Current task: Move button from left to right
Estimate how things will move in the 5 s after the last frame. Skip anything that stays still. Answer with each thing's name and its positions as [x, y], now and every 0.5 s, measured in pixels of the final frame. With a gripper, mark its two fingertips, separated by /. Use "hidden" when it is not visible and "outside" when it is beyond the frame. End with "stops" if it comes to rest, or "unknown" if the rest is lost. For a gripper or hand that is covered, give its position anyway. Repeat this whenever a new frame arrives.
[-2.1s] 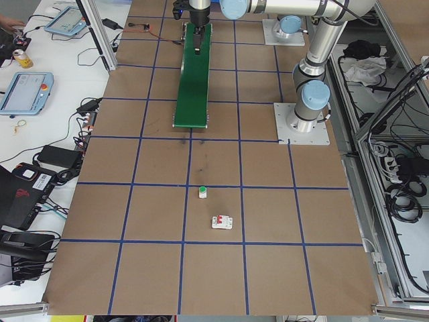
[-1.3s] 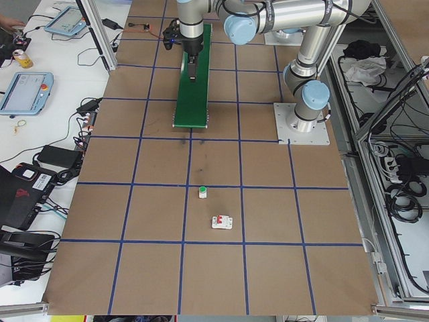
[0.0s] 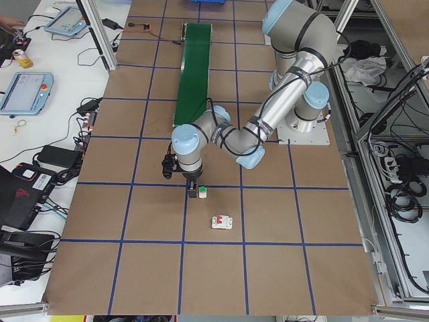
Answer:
white button with green cap: [202, 193] [202, 193] [202, 193] [202, 191] [194, 163] [187, 136] [180, 111] [180, 106] [184, 108] [187, 111] [189, 109]
robot gripper: [192, 197]/[192, 192] [195, 201]/[195, 194] [197, 204]/[197, 196] [199, 205]/[199, 195] [191, 175]/[192, 167] [184, 145]/[184, 139] [177, 118]/[178, 113] [177, 113]/[177, 108] [180, 116]/[181, 110] [183, 120]/[184, 113] [185, 113]/[186, 106]

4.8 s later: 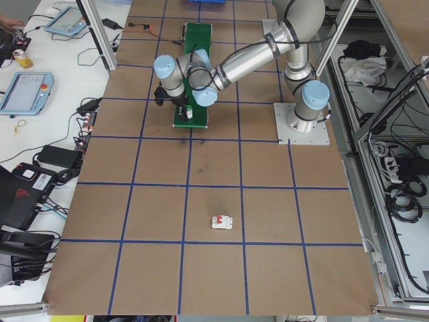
white button with green cap: [189, 112] [189, 106] [190, 100] [191, 89] [192, 82] [192, 76] [193, 72] [194, 64] [194, 58] [195, 54] hidden
robot gripper: [185, 121]/[186, 114] [186, 102]/[186, 96] [186, 84]/[186, 79] [188, 80]/[188, 76] stops

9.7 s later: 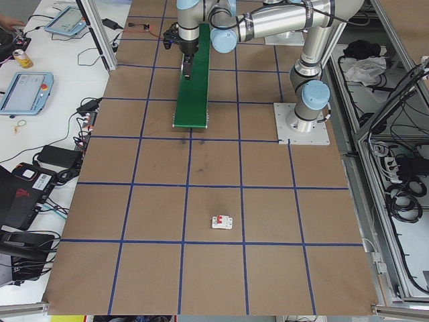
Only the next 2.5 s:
robot gripper: [187, 78]/[187, 74] [189, 74]/[190, 70] [191, 70]/[192, 66] stops

